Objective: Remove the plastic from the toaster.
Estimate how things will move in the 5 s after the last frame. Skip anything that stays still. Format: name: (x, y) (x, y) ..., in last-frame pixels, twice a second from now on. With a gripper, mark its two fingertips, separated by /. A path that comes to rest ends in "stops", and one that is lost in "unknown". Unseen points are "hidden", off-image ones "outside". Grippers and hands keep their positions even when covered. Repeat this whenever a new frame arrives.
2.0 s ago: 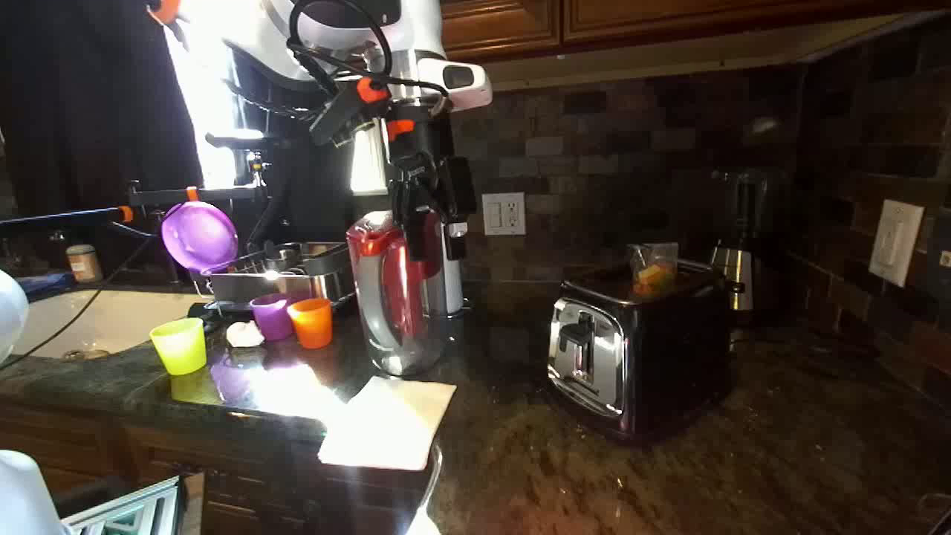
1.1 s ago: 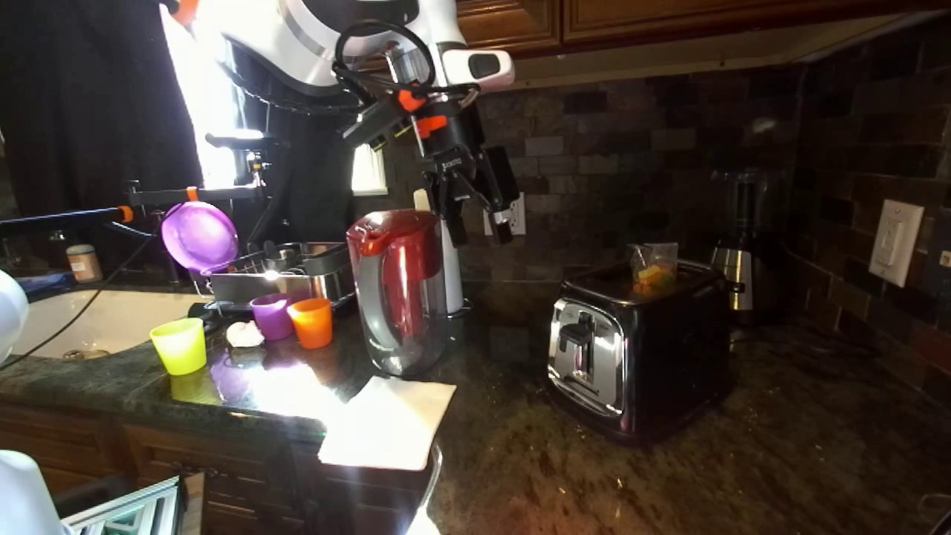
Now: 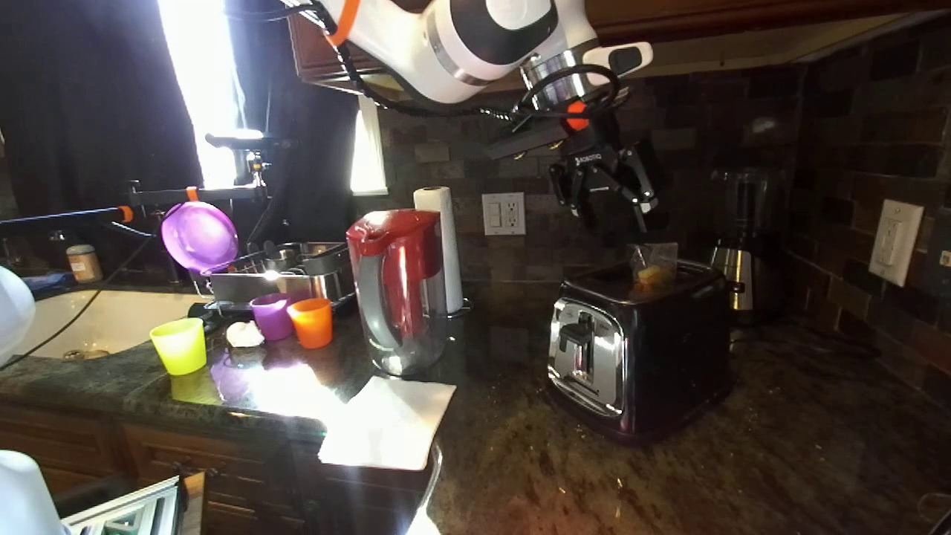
clear plastic bag of colorful pieces: (651, 293) (651, 293) (651, 293) (651, 293) (652, 293) (646, 263) (640, 233) (629, 210) (600, 215) (566, 224) (541, 237)
gripper: (647, 230)/(594, 230) (677, 241)/(622, 239) (683, 249)/(629, 247) (671, 256)/(644, 254) (657, 258)/(656, 258) (654, 245)/(653, 245) (646, 195)/(645, 196) (630, 170)/(630, 170) (610, 170)/(609, 170) (570, 186)/(569, 186) (546, 193)/(545, 193)

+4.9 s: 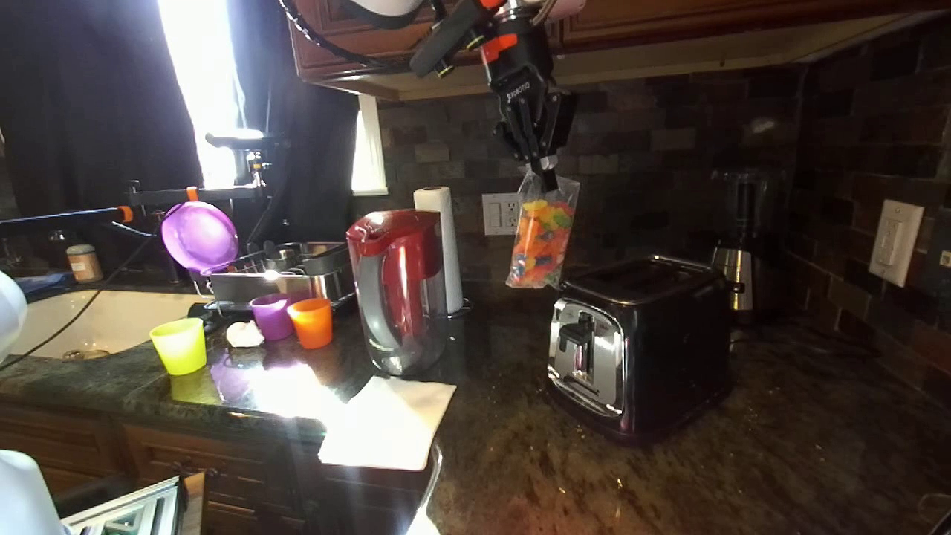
clear plastic bag of colorful pieces: (542, 232) (538, 251) (573, 293) (613, 341) (645, 395) (648, 439) (650, 482) (650, 507) (649, 521) (648, 532) (648, 532)
gripper: (550, 191)/(549, 191) (545, 205)/(544, 205) (579, 236)/(578, 236) (621, 287)/(620, 287) (655, 349)/(653, 348) (649, 398)/(648, 397) (651, 427)/(649, 424) (665, 442)/(645, 410) (686, 426)/(646, 372) (680, 382)/(637, 338) (660, 293)/(609, 273)

